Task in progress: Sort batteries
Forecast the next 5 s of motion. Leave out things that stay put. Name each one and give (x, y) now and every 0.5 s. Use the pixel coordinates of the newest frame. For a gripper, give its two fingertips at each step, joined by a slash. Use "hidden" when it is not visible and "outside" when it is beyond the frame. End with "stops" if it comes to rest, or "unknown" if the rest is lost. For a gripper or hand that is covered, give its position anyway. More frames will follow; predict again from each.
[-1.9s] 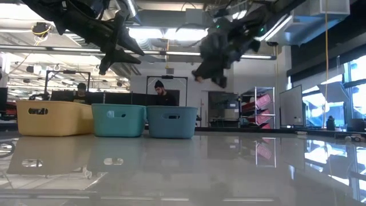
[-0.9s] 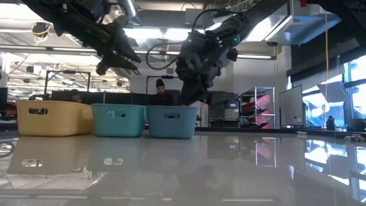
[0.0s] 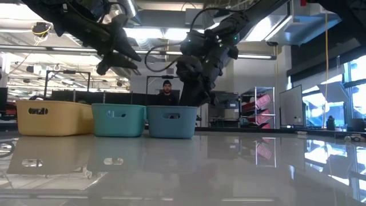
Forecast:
copper and black battery: (342, 136) (342, 136) (342, 136) (342, 136) (342, 136) (340, 135) (319, 128) (254, 102) (187, 85) (184, 102) hidden
robot's left gripper: (137, 68)/(140, 62) (140, 64)/(145, 56) (141, 61)/(145, 54) (142, 59)/(145, 51) (142, 57)/(146, 49) stops
robot's right gripper: (181, 106)/(186, 112) (219, 80)/(220, 85) (306, 103)/(309, 103) (345, 128)/(346, 126) (339, 136)/(342, 133) (346, 141)/(347, 140) (321, 134)/(321, 133) (246, 96)/(247, 96) (178, 82)/(179, 85) (180, 95)/(184, 100) (180, 88)/(184, 94)

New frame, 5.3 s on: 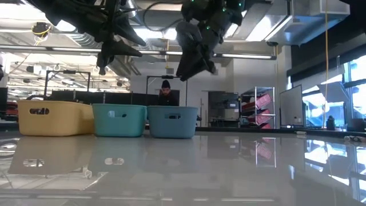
robot's right gripper: (179, 76)/(183, 80) (187, 75)/(190, 79) (228, 79)/(231, 81) (251, 99)/(255, 100) (268, 112)/(273, 112) (283, 115)/(288, 115) (282, 120)/(287, 120) (284, 121)/(290, 120) stops

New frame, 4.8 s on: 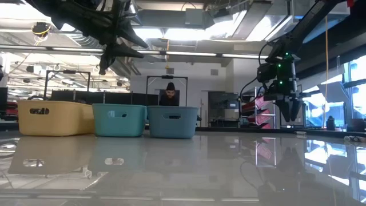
robot's left gripper: (144, 57)/(147, 49) (144, 56)/(147, 48) (144, 54)/(147, 46) (155, 51)/(158, 44) (161, 55)/(164, 49) (161, 58)/(164, 52) (161, 58)/(164, 52) (162, 57)/(165, 51) stops
robot's right gripper: (287, 121)/(292, 120) (287, 121)/(292, 120) (287, 121)/(291, 120) (295, 118)/(299, 117) (321, 110)/(325, 110) (333, 122)/(337, 121) (340, 130)/(346, 128) (341, 136)/(347, 134) (350, 142)/(354, 139) stops

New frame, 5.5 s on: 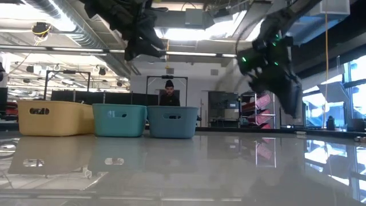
robot's left gripper: (160, 56)/(162, 49) (161, 44)/(162, 37) (174, 15)/(173, 9) (177, 8)/(176, 3) (182, 7)/outside (186, 6)/outside (186, 5)/outside (188, 7)/(187, 3) (188, 6)/(187, 5) (187, 8)/(187, 7) (182, 28)/(182, 27)
robot's right gripper: (288, 113)/(293, 117) (200, 37)/(200, 54) (188, 7)/(186, 26) outside/(184, 19) outside/(183, 18) outside/(182, 15) outside/(183, 14) outside/(182, 16) outside/(183, 15) outside/(181, 18) (190, 13)/(189, 40)

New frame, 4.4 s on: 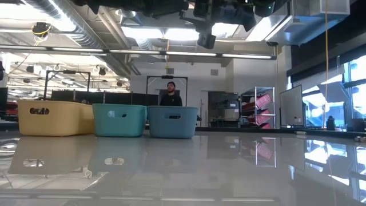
yellow basket: (58, 118) (58, 118) (58, 118) (58, 118) (58, 118) (58, 118) (58, 118) (58, 118) (56, 118) (52, 118) (49, 118)
teal basket: (119, 120) (119, 120) (119, 120) (119, 120) (119, 120) (119, 120) (119, 120) (119, 120) (117, 120) (113, 120) (108, 120)
blue basket: (172, 122) (172, 122) (172, 122) (172, 122) (172, 122) (172, 122) (172, 122) (172, 122) (171, 122) (167, 122) (163, 121)
robot's left gripper: (187, 8)/(187, 7) (186, 15)/(186, 15) (159, 85)/(160, 84) (167, 98)/(171, 93) (171, 89)/(178, 80) (170, 96)/(171, 91) (181, 107)/(175, 109) (179, 114)/(170, 118) (177, 122)/(167, 125) (173, 127)/(163, 130) (167, 131)/(164, 132)
robot's right gripper: outside/(182, 17) (189, 5)/(186, 33) (189, 28)/(191, 52) (194, 32)/(196, 56) (199, 34)/(201, 59) (205, 54)/(211, 73) (208, 57)/(214, 76) stops

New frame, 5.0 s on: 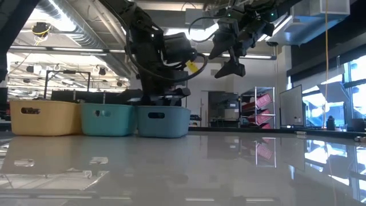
robot's left gripper: (167, 131)/(164, 132) (178, 118)/(176, 118) (147, 88)/(146, 88) (123, 102)/(123, 101) (121, 106)/(122, 103) (129, 92)/(131, 86) (130, 86)/(131, 81) (136, 82)/(136, 78) (142, 79)/(143, 75) (143, 79)/(145, 74) (144, 79)/(146, 74)
robot's right gripper: (210, 59)/(216, 77) (210, 59)/(216, 77) (210, 59)/(216, 77) (209, 61)/(216, 78) (211, 62)/(218, 79) (240, 69)/(249, 87) (326, 64)/(325, 77) outside outside outside outside

